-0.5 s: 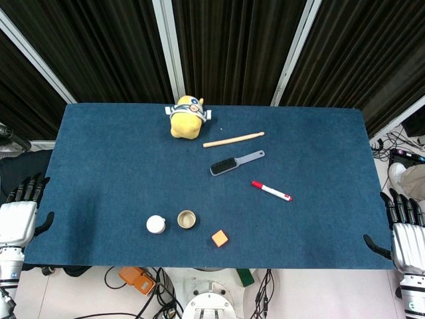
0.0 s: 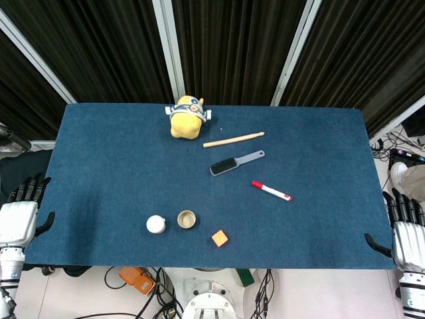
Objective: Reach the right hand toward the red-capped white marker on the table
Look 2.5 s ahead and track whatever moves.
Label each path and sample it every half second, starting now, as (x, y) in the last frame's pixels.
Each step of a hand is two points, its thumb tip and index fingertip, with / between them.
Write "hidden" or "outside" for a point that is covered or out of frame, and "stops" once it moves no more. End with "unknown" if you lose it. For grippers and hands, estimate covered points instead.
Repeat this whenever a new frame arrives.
right robot hand: (366, 234)/(384, 192) (322, 219)/(326, 195) (288, 203)/(288, 184) (277, 201)/(278, 187) (272, 199)/(274, 187) (273, 195)/(274, 187)

